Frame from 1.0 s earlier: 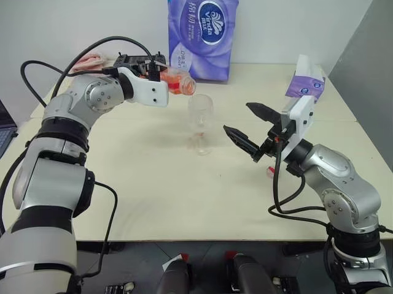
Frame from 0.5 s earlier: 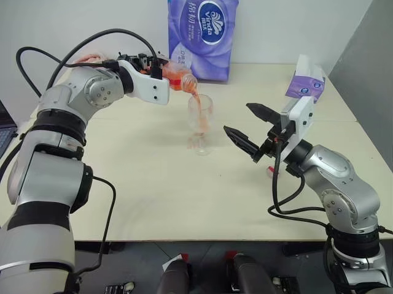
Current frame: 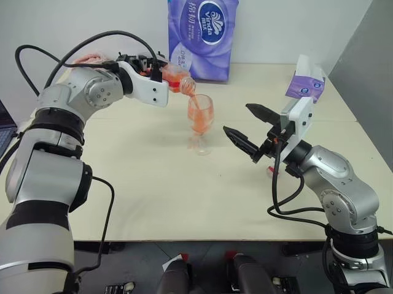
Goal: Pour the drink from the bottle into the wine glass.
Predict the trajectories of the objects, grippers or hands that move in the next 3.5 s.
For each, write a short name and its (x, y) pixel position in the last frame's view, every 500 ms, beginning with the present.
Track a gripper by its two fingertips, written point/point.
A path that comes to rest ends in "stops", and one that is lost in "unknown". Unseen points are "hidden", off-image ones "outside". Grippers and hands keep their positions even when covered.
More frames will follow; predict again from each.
clear bottle of orange drink: (161, 72) (162, 69) (165, 67) (160, 50) (123, 113) (128, 118) (133, 119) (133, 119)
left gripper: (168, 62)/(158, 78) (169, 60)/(160, 75) (171, 58)/(162, 73) (151, 45)/(168, 60) (111, 116)/(132, 113) (116, 121)/(136, 119) (119, 121)/(147, 120) (120, 145)/(148, 146)
right gripper: (223, 127)/(245, 105) (223, 127)/(245, 105) (222, 127)/(244, 106) (220, 134)/(240, 109) (217, 145)/(235, 117) (216, 144)/(234, 116) (216, 144)/(233, 118) (235, 157)/(256, 141)

